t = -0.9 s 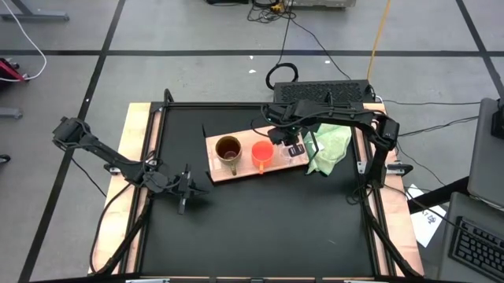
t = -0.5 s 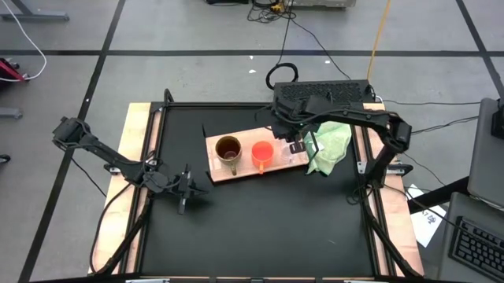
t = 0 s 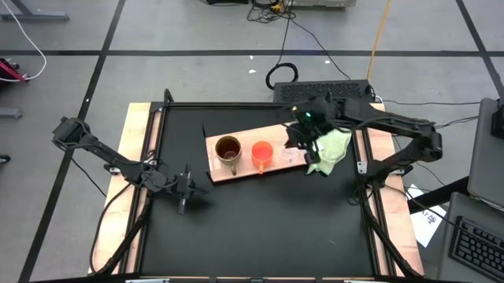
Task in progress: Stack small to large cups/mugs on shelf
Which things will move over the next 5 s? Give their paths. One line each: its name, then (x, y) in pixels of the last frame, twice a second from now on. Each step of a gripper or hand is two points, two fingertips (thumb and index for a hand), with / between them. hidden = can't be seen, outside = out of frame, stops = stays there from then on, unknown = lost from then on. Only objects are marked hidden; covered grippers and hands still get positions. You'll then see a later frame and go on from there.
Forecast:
left gripper: (209, 193)/(209, 191) (200, 186)/(200, 184) (196, 182)/(196, 180) (193, 177)/(193, 175) (192, 165)/(192, 164) (195, 163)/(195, 161) (196, 168)/(196, 166) (197, 173)/(197, 171) stops
right gripper: (284, 145)/(286, 147) (306, 156)/(306, 158) (310, 164)/(310, 165) (313, 170)/(313, 171) (309, 166)/(309, 167) (308, 162)/(308, 164) (311, 170)/(311, 172) (313, 176)/(313, 177) stops

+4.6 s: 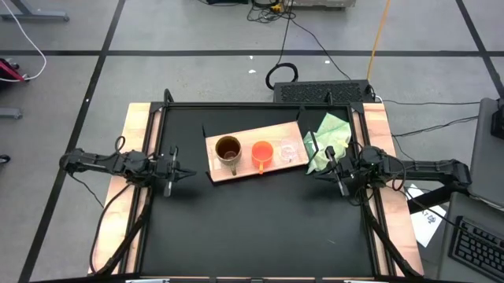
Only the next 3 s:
human hand: outside outside outside (470, 15)/(473, 19) (384, 13)/(388, 16) (298, 10)/(303, 13) (247, 9)/(252, 11)

